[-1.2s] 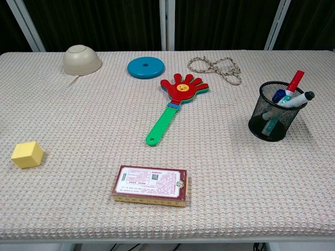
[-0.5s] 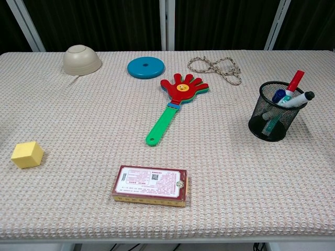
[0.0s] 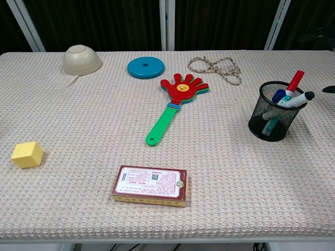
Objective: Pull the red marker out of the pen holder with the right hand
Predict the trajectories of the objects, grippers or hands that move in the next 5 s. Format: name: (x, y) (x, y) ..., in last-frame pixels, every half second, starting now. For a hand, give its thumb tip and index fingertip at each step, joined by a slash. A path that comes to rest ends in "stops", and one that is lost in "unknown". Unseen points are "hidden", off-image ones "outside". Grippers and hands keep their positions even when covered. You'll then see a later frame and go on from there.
red-capped marker: (283, 102) (283, 102) (283, 102) (283, 102) (285, 103) (285, 101) (286, 91) (304, 69) (332, 43) (332, 92) (331, 122)
blue-capped marker: (273, 110) (273, 110) (273, 110) (273, 110) (274, 110) (269, 103) (272, 89) (282, 91) (292, 102) stops
black-capped white marker: (288, 105) (288, 105) (288, 105) (288, 105) (289, 105) (279, 101) (282, 102) (288, 104) stops
right robot hand: (322, 90)/(299, 40) (292, 94)/(271, 60) (297, 92)/(283, 72) (297, 93)/(288, 79) (298, 93)/(293, 81) (297, 92)/(295, 81) (297, 82)/(296, 71) outside outside outside outside

